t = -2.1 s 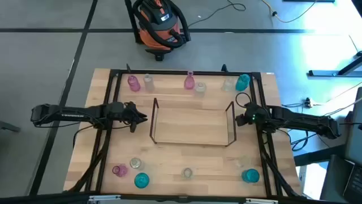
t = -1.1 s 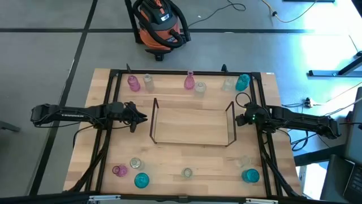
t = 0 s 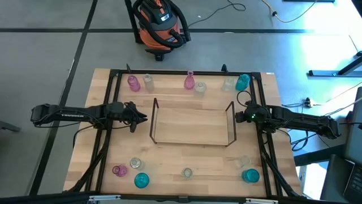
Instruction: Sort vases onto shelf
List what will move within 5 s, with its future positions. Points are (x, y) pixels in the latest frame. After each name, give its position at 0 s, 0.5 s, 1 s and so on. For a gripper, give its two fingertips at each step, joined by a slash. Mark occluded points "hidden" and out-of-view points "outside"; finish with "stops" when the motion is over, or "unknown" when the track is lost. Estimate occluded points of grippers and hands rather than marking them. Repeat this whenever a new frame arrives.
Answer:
robot's left gripper: (147, 117)/(148, 120) (147, 114)/(148, 116) (147, 115)/(148, 117) (150, 113)/(150, 115) (105, 67)/(102, 70) (132, 60)/(133, 64) (154, 74)/(155, 78) stops
robot's right gripper: (235, 116)/(238, 116) (228, 104)/(230, 105) (233, 99)/(235, 99) (249, 70)/(251, 70) (256, 53)/(257, 51) (231, 30)/(237, 26) (254, 54)/(260, 52) (248, 73)/(256, 71) (246, 77)/(254, 76) (247, 77)/(255, 76) (241, 81)/(248, 80)

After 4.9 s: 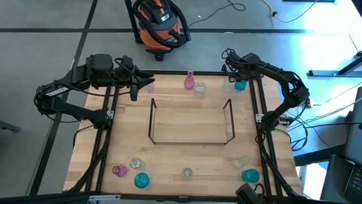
teal square glass vase: (242, 83) (241, 82) (242, 83) (236, 78) (220, 85) (218, 113) (219, 130) (216, 134) stops
robot's right gripper: (242, 80)/(249, 79) (242, 81)/(246, 81) (245, 84)/(245, 84) (242, 75)/(242, 75) (226, 85)/(226, 85) (221, 113)/(221, 113) (222, 127)/(222, 127) (220, 131)/(220, 131) stops

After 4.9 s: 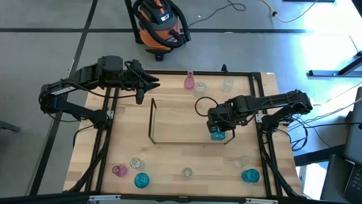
robot's left gripper: (159, 80)/(160, 84) (159, 80)/(160, 84) (159, 80)/(160, 84) (159, 80)/(160, 84) (159, 80)/(160, 84) (159, 80)/(160, 84) (159, 80)/(160, 84) (160, 82)/(161, 86) (160, 84)/(161, 88) (160, 82)/(161, 86) (166, 85)/(167, 89)
robot's right gripper: (221, 130)/(223, 130) (220, 130)/(223, 130) (219, 131)/(225, 130) (221, 132)/(225, 130) (222, 130)/(226, 129) (223, 128)/(226, 127) (234, 150)/(238, 149) (257, 174)/(263, 172) (244, 160)/(252, 159) (247, 163)/(247, 163) (227, 141)/(227, 141)

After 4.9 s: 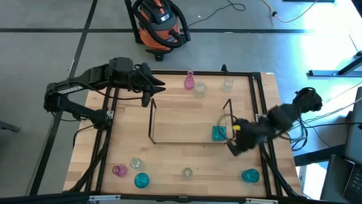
robot's left gripper: (166, 84)/(166, 89) (165, 85)/(166, 89) (163, 86)/(163, 90) (161, 86)/(162, 90) (161, 86)/(162, 90) (161, 86)/(162, 90) (161, 86)/(162, 90) (161, 85)/(162, 89) (161, 83)/(162, 87) (160, 82)/(162, 86) (160, 80)/(161, 83)
robot's right gripper: (233, 149)/(233, 149) (202, 129)/(202, 129) (205, 128)/(205, 128) (205, 127)/(205, 127) (205, 128)/(206, 127) (204, 129)/(207, 126) (207, 99)/(211, 97) (195, 67)/(198, 66) (191, 71)/(194, 70) (190, 74)/(193, 74) (188, 77)/(189, 77)

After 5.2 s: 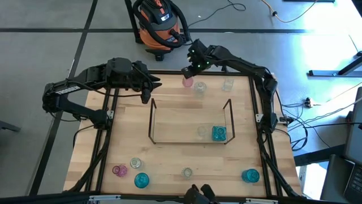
pink bulb glass vase: (188, 79) (183, 83) (179, 88) (177, 90) (176, 93) (178, 111) (180, 120) (180, 130) (181, 135) (187, 129) (185, 130)
robot's left gripper: (160, 80)/(162, 84) (166, 83)/(168, 88) (175, 79)/(178, 90) (181, 81)/(183, 89) (181, 85)/(183, 89) (180, 105)/(181, 110) (182, 110)/(183, 114) (176, 121)/(179, 125) (178, 128)/(182, 131) (186, 120)/(190, 123) (187, 124)/(190, 128)
robot's right gripper: (188, 75)/(188, 75) (188, 73)/(188, 73) (181, 80)/(181, 80) (181, 83)/(181, 83) (180, 85)/(180, 85) (200, 77)/(200, 76) (220, 72)/(221, 70) (223, 69)/(224, 68) (225, 75)/(226, 74) (228, 77)/(228, 76) (232, 79)/(232, 78)

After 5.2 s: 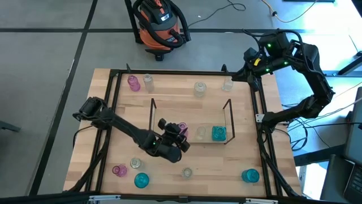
tall clear glass vase: (149, 83) (149, 83) (149, 83) (149, 83) (149, 83) (149, 83) (149, 83) (149, 83) (149, 83) (152, 82) (156, 79)
robot's left gripper: (184, 124)/(188, 127) (185, 122)/(189, 126) (186, 124)/(190, 127) (186, 124)/(190, 127) (186, 122)/(193, 128) (177, 105)/(185, 110) (149, 67)/(156, 68) (144, 69)/(150, 70) (146, 76)/(151, 78) (148, 79)/(152, 81) (166, 74)/(170, 77)
robot's right gripper: (232, 79)/(232, 78) (232, 79)/(232, 78) (232, 79)/(232, 78) (232, 79)/(232, 78) (232, 79)/(232, 78) (232, 79)/(232, 78) (230, 76)/(230, 74) (223, 64)/(224, 62) (220, 63)/(220, 61) stops

